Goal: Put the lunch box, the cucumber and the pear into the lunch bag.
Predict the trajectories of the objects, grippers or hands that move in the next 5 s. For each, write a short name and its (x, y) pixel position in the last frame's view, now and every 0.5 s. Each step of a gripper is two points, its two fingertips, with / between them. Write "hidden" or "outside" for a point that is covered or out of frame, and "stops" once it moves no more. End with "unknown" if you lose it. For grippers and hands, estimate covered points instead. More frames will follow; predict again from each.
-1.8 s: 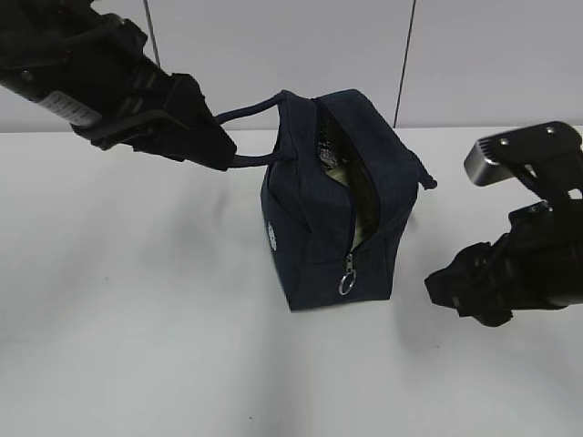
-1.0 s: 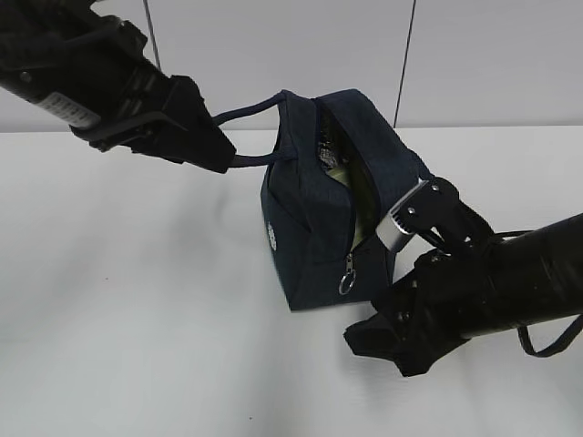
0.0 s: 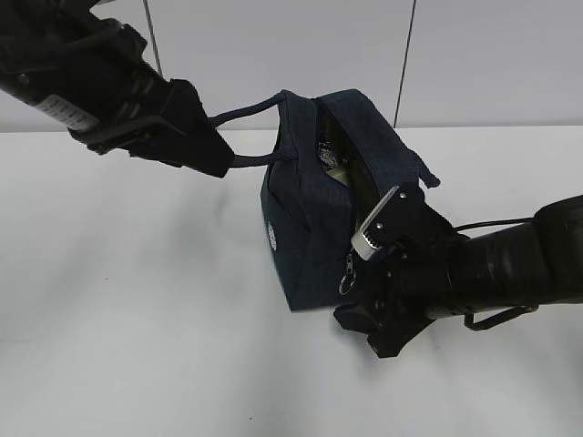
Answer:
robot's left gripper: (196, 160)/(230, 166) (195, 160)/(229, 167) (195, 160)/(229, 167) (195, 162)/(229, 169) (194, 164)/(228, 171) (190, 156)/(225, 163) (183, 145)/(217, 152) (183, 145)/(217, 152) (183, 146)/(217, 153) (223, 146)/(259, 137) (267, 160)/(302, 137)
robot's right gripper: (334, 329)/(352, 294) (327, 323)/(343, 289) (322, 310)/(335, 284) (339, 295)/(340, 293) (344, 287)/(344, 287) (352, 301)/(352, 301) (356, 266)/(356, 266) (350, 198)/(350, 198) (352, 127)/(352, 127) (346, 127)/(346, 127) (346, 129)/(346, 129)

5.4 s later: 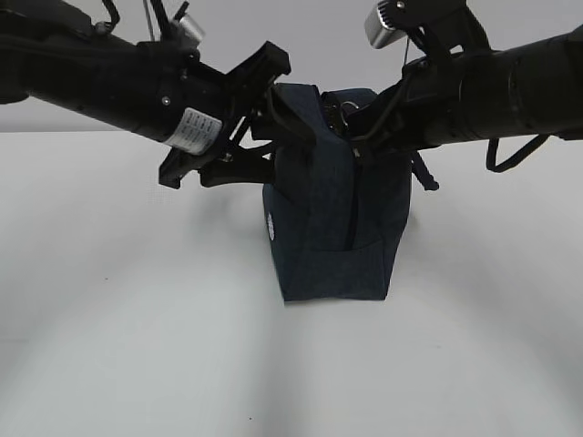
dark blue lunch bag: (335, 190) (335, 190) (335, 190) (334, 191) (330, 196) (331, 200) (321, 218) (309, 233) (304, 238) (302, 240) (299, 239)
robot's left gripper: (287, 174)/(318, 146) (288, 170)/(317, 143) (296, 172)/(325, 143) (317, 170)/(321, 167) (310, 199)/(311, 198) (310, 217)/(310, 217) (305, 220)/(306, 220) (297, 226)/(298, 226) (272, 232)/(290, 228) (169, 169)/(205, 143) (231, 77)/(256, 52)
robot's right gripper: (345, 129)/(345, 129) (346, 129)/(346, 129) (346, 129)/(346, 129) (345, 130)/(345, 130) (332, 125)/(332, 125) (342, 102)/(342, 102) (322, 87)/(322, 87) (313, 107)/(313, 107) (312, 111)/(312, 111) (309, 112)/(309, 112) (306, 114)/(306, 114)

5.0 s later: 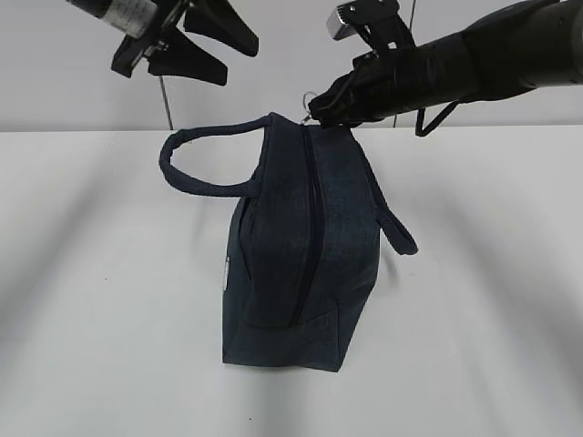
dark blue lunch bag: (299, 239) (299, 239) (299, 240) (289, 222) (276, 199) (267, 203) (246, 209) stops
robot's left gripper: (235, 77)/(259, 52) (258, 127)/(282, 108) (292, 144)/(299, 140) (291, 118)/(292, 117) (288, 88)/(289, 88) (278, 91)/(279, 91) (229, 106)/(264, 95) (151, 75)/(195, 67) (66, 44)/(121, 41) outside outside
robot's right gripper: (306, 114)/(306, 114) (306, 115)/(306, 115) (306, 115)/(306, 115) (316, 112)/(316, 112) (324, 113)/(324, 113) (321, 114)/(324, 113) (318, 85)/(348, 72) (344, 99)/(380, 97) (442, 146)/(491, 141) (532, 96)/outside outside

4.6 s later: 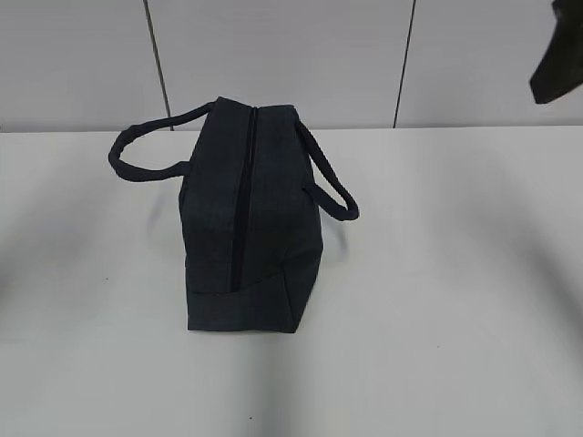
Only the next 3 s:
robot's right gripper: (548, 97)/outside outside outside stops

